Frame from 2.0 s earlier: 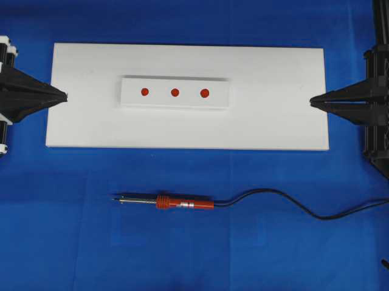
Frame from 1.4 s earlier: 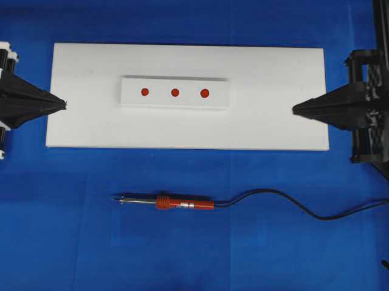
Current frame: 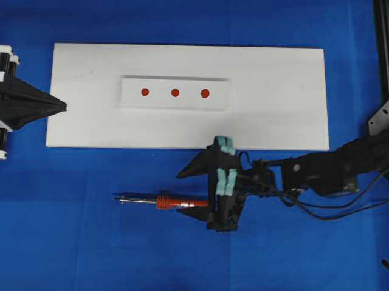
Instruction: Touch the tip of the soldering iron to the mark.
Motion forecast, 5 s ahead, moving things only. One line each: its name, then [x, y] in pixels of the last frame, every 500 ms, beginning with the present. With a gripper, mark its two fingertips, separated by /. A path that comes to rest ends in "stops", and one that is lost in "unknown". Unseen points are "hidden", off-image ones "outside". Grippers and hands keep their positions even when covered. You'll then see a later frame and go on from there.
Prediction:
red-handled soldering iron: [167, 202] [167, 202] [167, 198] [171, 191] [174, 185] [178, 170] [184, 112] [189, 67] [203, 71] [206, 72] [206, 72]
robot's right gripper: [179, 213]/[183, 175] [175, 218]/[181, 189] [176, 207]/[177, 202] [179, 212]/[179, 207] [189, 208]/[189, 202] [188, 173]/[188, 167] [194, 101]/[194, 95] [199, 74]/[200, 68] [214, 78]/[215, 73] stops

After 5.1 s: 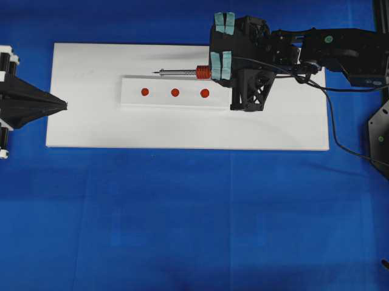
red-handled soldering iron: [206, 72] [203, 77] [194, 86] [193, 88] [193, 89] [193, 89] [193, 89] [196, 83] [200, 67] [205, 67] [228, 67]
robot's right gripper: [216, 79]/[216, 74] [211, 87]/[212, 82] [204, 92]/[204, 87] [203, 93]/[204, 88] [204, 94]/[204, 89] [204, 94]/[205, 89] [204, 94]/[205, 89] [206, 90]/[207, 85] [211, 73]/[211, 67] [212, 73]/[212, 68] [248, 75]/[248, 70]

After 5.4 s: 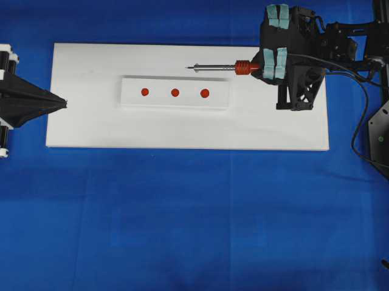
red-handled soldering iron: [246, 67] [246, 67] [244, 70] [232, 80] [227, 89] [226, 91] [226, 92] [227, 91] [228, 91] [231, 78] [236, 70]
robot's right gripper: [256, 75]/[257, 69] [256, 74]/[257, 69] [254, 77]/[255, 71] [242, 86]/[242, 81] [237, 96]/[237, 91] [237, 98]/[238, 93] [237, 98]/[238, 93] [237, 98]/[238, 93] [237, 98]/[238, 93] [241, 85]/[241, 79] [243, 76]/[244, 70]

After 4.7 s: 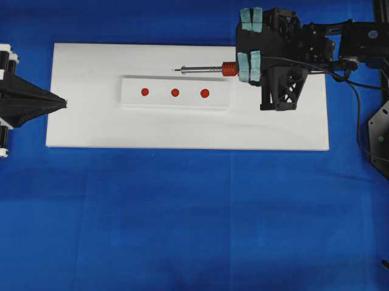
red-handled soldering iron: [233, 69] [238, 71] [265, 69] [275, 70] [275, 70] [272, 73] [263, 82] [255, 89] stops
robot's right gripper: [243, 76]/[244, 70] [247, 77]/[248, 72] [281, 77]/[282, 71] [285, 78]/[286, 72] [285, 78]/[286, 72] [284, 80]/[284, 74] [271, 91]/[272, 86] [266, 97]/[266, 92] stops

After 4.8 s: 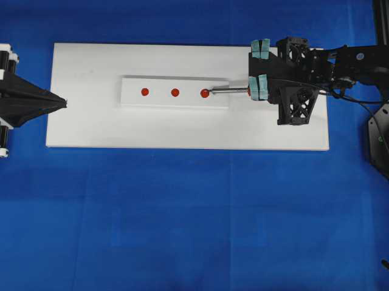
red-handled soldering iron: [255, 90] [255, 89] [260, 73] [263, 68] [263, 88] [263, 155] [231, 165] [200, 176] [185, 186] [171, 196] [171, 206]
robot's right gripper: [267, 97]/[268, 92] [267, 97]/[267, 92] [270, 79]/[271, 74] [272, 75]/[273, 70] [272, 97]/[273, 92] [274, 158]/[274, 152] [269, 175]/[269, 169] [214, 180]/[214, 174] [183, 180]/[184, 174] [180, 196]/[180, 190] [180, 210]/[180, 205]

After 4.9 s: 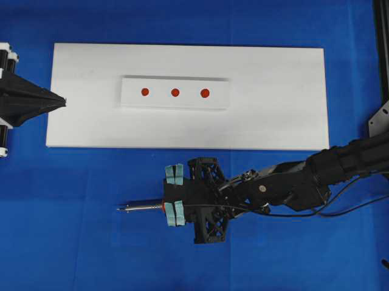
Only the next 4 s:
robot's right gripper: [180, 210]/[180, 205] [180, 209]/[180, 204] [178, 228]/[181, 188] [182, 220]/[186, 178] [189, 211]/[194, 167] [185, 123]/[196, 83] [203, 101]/[216, 61] [259, 98]/[271, 55] [313, 110]/[321, 67]

